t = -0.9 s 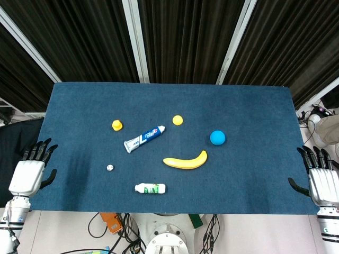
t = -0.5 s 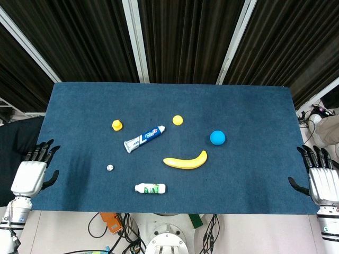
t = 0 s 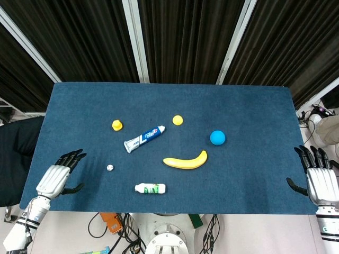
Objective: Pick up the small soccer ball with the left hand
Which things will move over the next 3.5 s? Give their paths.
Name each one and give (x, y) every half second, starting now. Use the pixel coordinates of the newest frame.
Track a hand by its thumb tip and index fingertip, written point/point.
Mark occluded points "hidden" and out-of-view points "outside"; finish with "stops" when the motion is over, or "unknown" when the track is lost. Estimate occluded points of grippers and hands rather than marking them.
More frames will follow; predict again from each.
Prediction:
small soccer ball: (110, 168) (110, 168) (110, 168) (110, 168) (110, 168) (110, 168) (108, 168) (119, 171)
left robot hand: (83, 184)/(86, 154) (94, 179)/(99, 154) (103, 177)/(108, 159) (107, 175)/(111, 162) (109, 173)/(112, 164) (110, 171)/(112, 165) (109, 171)/(110, 165) (119, 175)/(121, 167)

